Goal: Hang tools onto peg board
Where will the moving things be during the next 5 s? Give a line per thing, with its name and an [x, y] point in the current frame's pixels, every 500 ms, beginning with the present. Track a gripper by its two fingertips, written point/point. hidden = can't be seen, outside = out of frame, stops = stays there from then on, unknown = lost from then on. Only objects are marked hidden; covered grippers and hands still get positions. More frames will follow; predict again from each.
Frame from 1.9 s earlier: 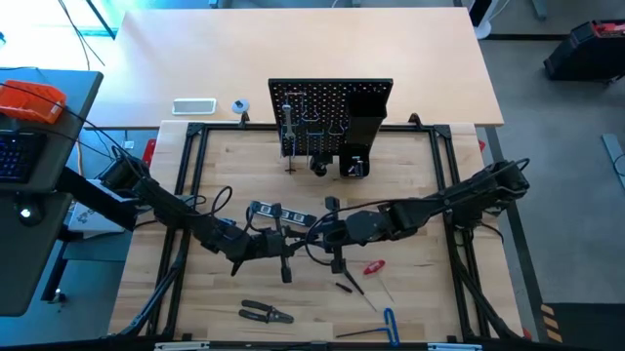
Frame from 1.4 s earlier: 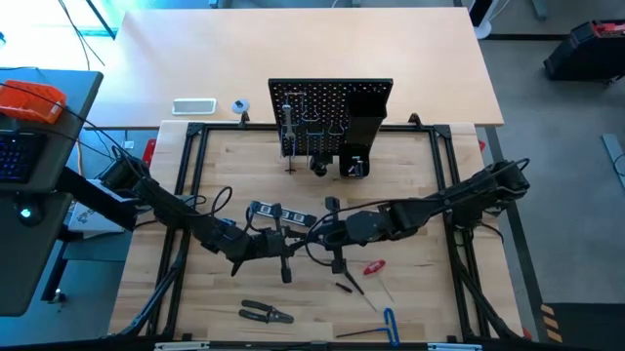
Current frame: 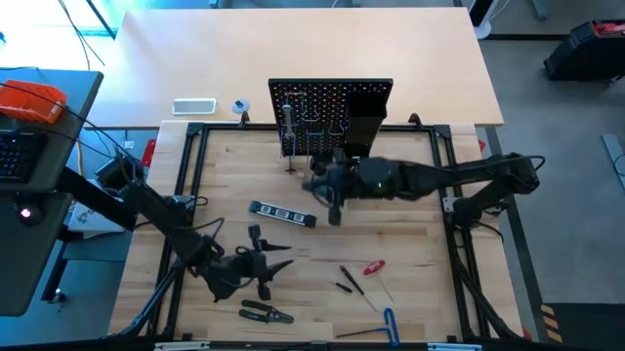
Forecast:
small silver wrench: [304, 181] [299, 155] [299, 140] [304, 132] [303, 129] [302, 125] [302, 123] [302, 121] stops
robot's right gripper: [303, 187]/[303, 186] [298, 153]/[298, 152] [296, 150]/[296, 150] [298, 142]/[299, 142] [293, 142]/[293, 142] [294, 137]/[294, 137] [296, 133]/[296, 133] [297, 131]/[297, 130] [297, 131]/[300, 128] [291, 149]/[294, 146] [289, 189]/[291, 184]

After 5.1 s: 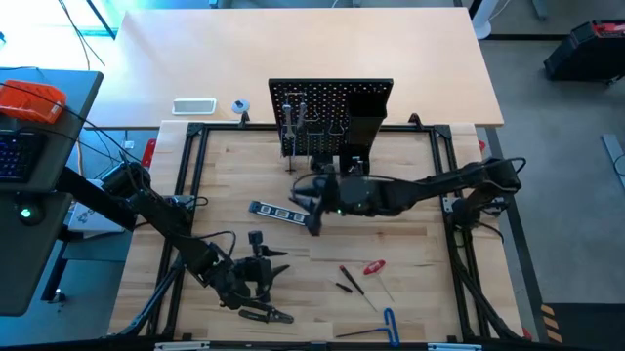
robot's left gripper: [288, 254]/[289, 265] [284, 242]/[285, 252] [284, 226]/[286, 235] [289, 228]/[290, 237] [305, 228]/[305, 237] [307, 222]/[306, 232] [307, 220]/[306, 228] [310, 211]/[310, 220] [300, 207]/[299, 217] [295, 208]/[294, 221] [288, 209]/[285, 223]
robot's right gripper: [290, 197]/[292, 191] [306, 227]/[308, 221] [324, 253]/[325, 246] [329, 262]/[331, 256] [343, 260]/[345, 254] [360, 254]/[362, 249] [372, 258]/[375, 253] [367, 257]/[370, 252] [334, 269]/[335, 263] [313, 275]/[312, 269] [311, 281]/[309, 275]

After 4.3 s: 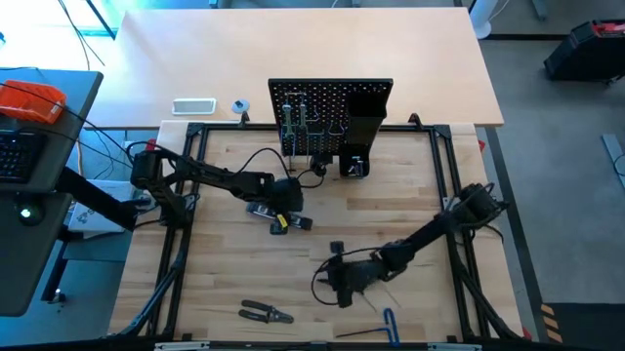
spirit level: [279, 215] [279, 216] [279, 216] [279, 216] [282, 218] [288, 218] [294, 218] [292, 235] [289, 235] [281, 225] [277, 220]
robot's left gripper: [295, 208]/[293, 221] [290, 208]/[287, 221] [285, 211]/[281, 225] [284, 213]/[282, 222] [287, 217]/[285, 227] [290, 217]/[289, 228] [301, 211]/[303, 223] [302, 228]/[305, 240] [298, 230]/[302, 242] [289, 219]/[294, 230] [282, 211]/[289, 221]
robot's right gripper: [317, 279]/[316, 272] [312, 280]/[311, 274] [312, 283]/[309, 274] [315, 288]/[312, 276] [320, 283]/[319, 272] [339, 259]/[342, 247] [350, 255]/[355, 243] [352, 258]/[357, 246] [351, 255]/[356, 243] [347, 249]/[353, 238] [350, 249]/[355, 238]

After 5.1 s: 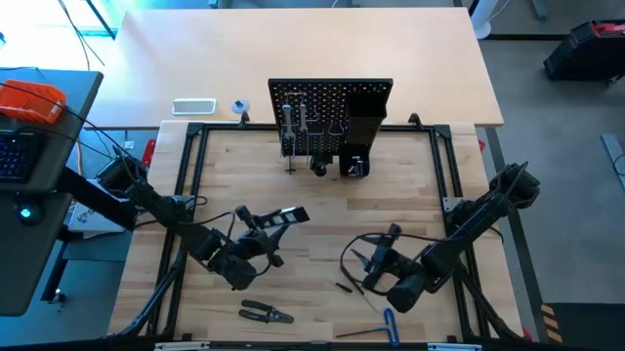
spirit level: [276, 219] [280, 220] [287, 221] [290, 212] [295, 207] [304, 202] [313, 198] [322, 197] [350, 171] [380, 131] [395, 90]
robot's left gripper: [282, 211]/[289, 221] [284, 210]/[291, 220] [295, 214]/[302, 225] [295, 205]/[302, 215] [302, 200]/[309, 210] [305, 194]/[313, 204] [311, 193]/[318, 203] [310, 199]/[318, 211] [295, 212]/[304, 224] [288, 216]/[297, 227] [289, 218]/[298, 230]
robot's right gripper: [352, 249]/[357, 238] [355, 249]/[361, 238] [333, 257]/[337, 244] [317, 226]/[323, 214] [312, 212]/[317, 201] [307, 198]/[313, 188] [311, 192]/[313, 188] [316, 196]/[317, 193] [346, 178]/[348, 174] [386, 132]/[388, 128] [399, 79]/[402, 75]

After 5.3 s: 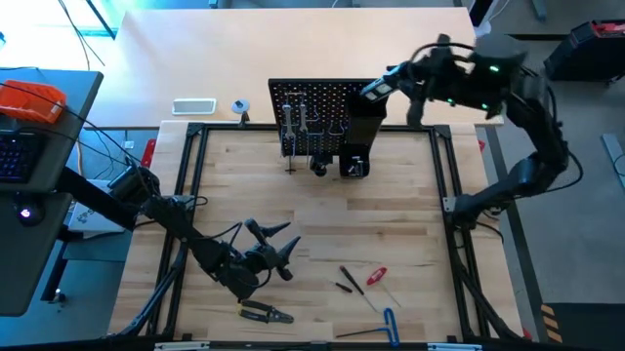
spirit level: [388, 84] [378, 93] [375, 104] [373, 113] [372, 116] stops
robot's left gripper: [291, 224]/[299, 237] [290, 230]/[298, 244] [292, 230]/[300, 244] [294, 232]/[301, 246] [294, 234]/[301, 248] [294, 232]/[301, 245] [304, 238]/[309, 253] [309, 239]/[314, 253] [314, 239]/[317, 254] [323, 252]/[324, 266] [329, 274]/[325, 289]
robot's right gripper: [383, 77]/[385, 73] [369, 84]/[370, 80] [370, 91]/[371, 88] [369, 97]/[370, 92] [371, 97]/[374, 85] [388, 79]/[393, 66] [394, 111]/[397, 97] [408, 118]/[412, 103] [415, 166]/[414, 151] [390, 221]/[388, 207] [366, 283]/[362, 270]

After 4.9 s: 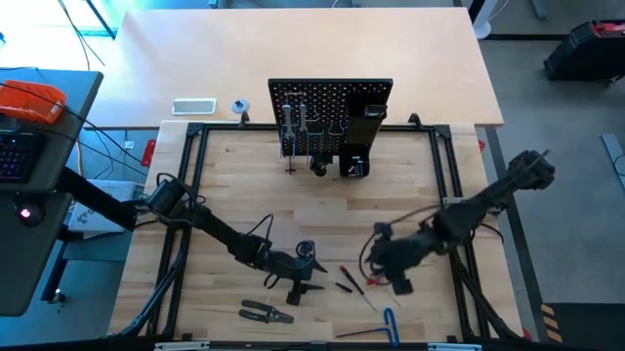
small black screwdriver: [341, 286] [341, 286] [341, 286] [341, 286] [341, 286] [341, 286] [341, 286] [339, 276] stops
robot's left gripper: [328, 273]/[324, 288] [330, 275]/[325, 289] [343, 279]/[338, 293] [341, 282]/[336, 292] [342, 279]/[338, 289] [340, 282]/[338, 286] [338, 284]/[338, 285] [338, 283]/[337, 283] [337, 278]/[336, 280] [345, 270]/[341, 280] [348, 275]/[345, 283]
robot's right gripper: [370, 275]/[367, 262] [370, 290]/[367, 278] [371, 290]/[369, 277] [370, 286]/[368, 273] [368, 281]/[367, 269] [366, 278]/[365, 265] [366, 279]/[366, 266] [360, 285]/[360, 273] [359, 284]/[359, 272] stops

